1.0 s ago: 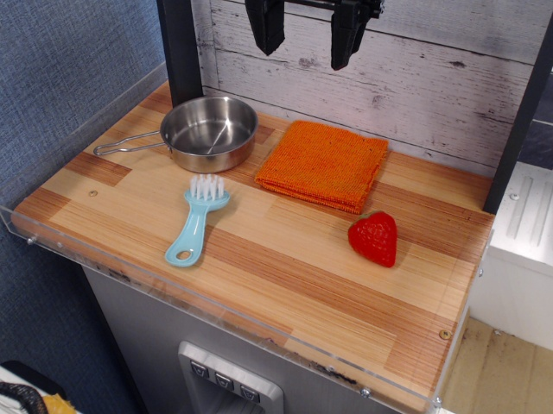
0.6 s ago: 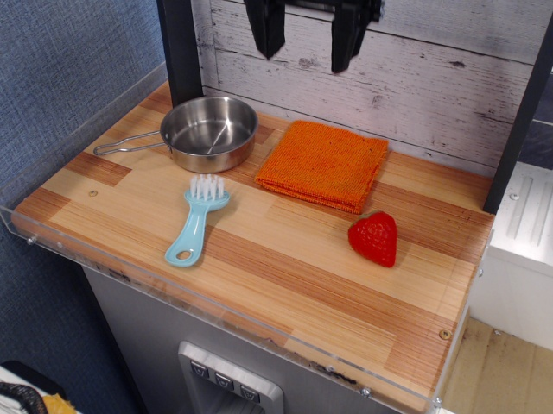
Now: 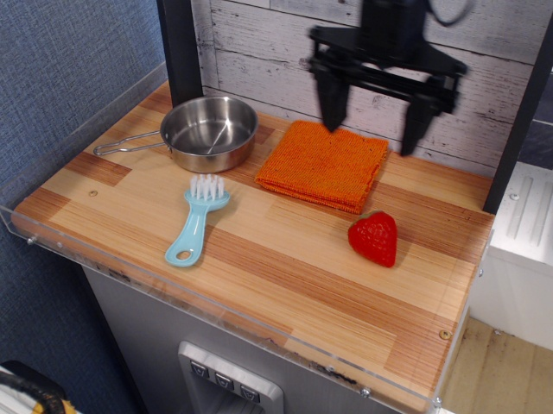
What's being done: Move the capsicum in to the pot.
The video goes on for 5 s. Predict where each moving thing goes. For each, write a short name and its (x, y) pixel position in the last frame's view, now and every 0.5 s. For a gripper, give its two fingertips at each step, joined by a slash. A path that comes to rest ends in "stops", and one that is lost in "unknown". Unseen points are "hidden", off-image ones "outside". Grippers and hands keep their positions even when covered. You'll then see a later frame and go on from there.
red toy strawberry: (374, 238) (374, 238) (374, 238) (374, 238) (371, 238) (369, 232) (370, 230) (338, 190) (274, 119) (196, 104) (145, 91)
black robot gripper: (332, 131)/(405, 155) (363, 170)/(435, 199) (343, 204)/(409, 235) (334, 221)/(397, 249) (326, 242)/(388, 267) (334, 239)/(396, 261) (340, 240)/(394, 258) (310, 200)/(362, 218) (250, 131)/(300, 148) (174, 117)/(222, 130) (126, 106)/(171, 114)

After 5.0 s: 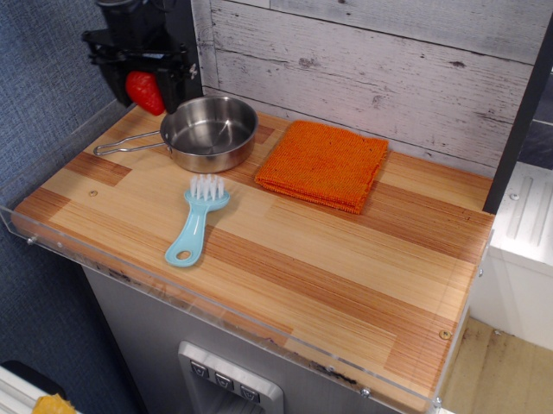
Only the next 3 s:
red toy strawberry: (145, 91) (179, 115) (200, 136) (212, 146) (223, 155) stops
small steel pot: (207, 135) (207, 135) (210, 141) (217, 144) (225, 148) stops
black robot gripper: (126, 106)/(171, 114) (159, 130)/(203, 138) (179, 151)/(224, 159) (191, 120)/(246, 130) (204, 90)/(269, 102) (276, 100)/(344, 116) (347, 110)/(420, 130)

